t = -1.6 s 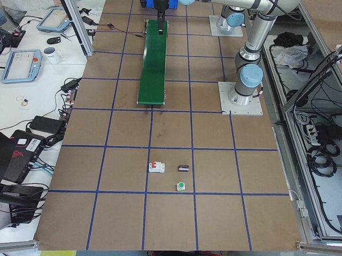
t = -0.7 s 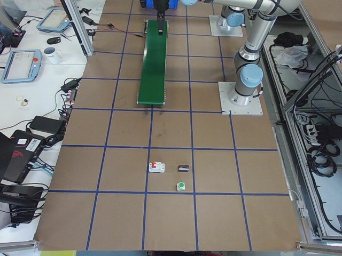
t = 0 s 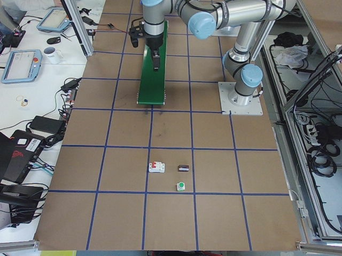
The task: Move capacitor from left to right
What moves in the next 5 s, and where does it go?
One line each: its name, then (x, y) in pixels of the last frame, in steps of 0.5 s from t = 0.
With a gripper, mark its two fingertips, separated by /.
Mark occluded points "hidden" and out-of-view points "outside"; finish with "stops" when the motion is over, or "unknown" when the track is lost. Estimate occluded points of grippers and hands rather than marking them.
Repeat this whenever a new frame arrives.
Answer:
dark cylindrical capacitor: (183, 168) (183, 168) (183, 168) (183, 168) (183, 168) (183, 168) (183, 167) (182, 163) (171, 137) (161, 111) (152, 94)
robot's left gripper: (156, 75)/(153, 61) (163, 122)/(159, 106) (176, 151)/(173, 134) (182, 168)/(180, 151) (185, 174)/(182, 158) (185, 175)/(182, 159) (185, 173)/(183, 161) (185, 168)/(184, 162) (182, 145)/(181, 140) (163, 114)/(162, 109) (156, 95)/(155, 91)

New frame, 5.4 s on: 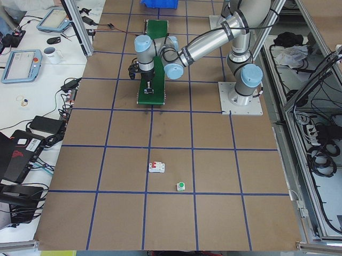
dark cylindrical capacitor: (149, 91) (149, 89) (149, 91) (150, 87) (150, 82) (151, 77) (151, 73) (151, 69) (152, 65) (152, 61) (153, 56)
robot's left gripper: (151, 94)/(151, 90) (151, 92)/(151, 88) (151, 91)/(152, 87) (150, 90)/(151, 84) (151, 79)/(151, 68) (158, 55)/(159, 44) (160, 40)/(161, 30) (159, 38)/(160, 28) stops
robot's right gripper: outside (161, 4)/outside (160, 13)/(159, 7) (159, 20)/(158, 14) (157, 22)/(157, 16) (156, 24)/(155, 19) (155, 26)/(154, 21) (156, 27)/(155, 23) (156, 28)/(156, 23) (154, 29)/(155, 25) (153, 30)/(154, 26)

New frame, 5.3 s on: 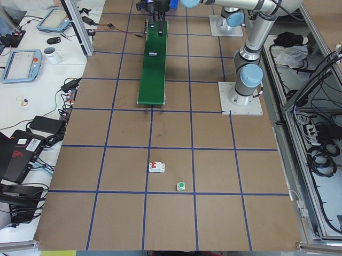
dark cylindrical capacitor: (153, 54) (153, 50) (153, 45) (154, 42) (154, 38) (154, 35) (154, 31) hidden hidden hidden hidden
robot's right gripper: (153, 31)/(154, 27) (154, 31)/(155, 27) (156, 33)/(157, 29) (156, 33)/(157, 29) (156, 33)/(157, 29) (156, 34)/(157, 30) (155, 32)/(156, 31) (155, 23)/(155, 21) outside outside outside

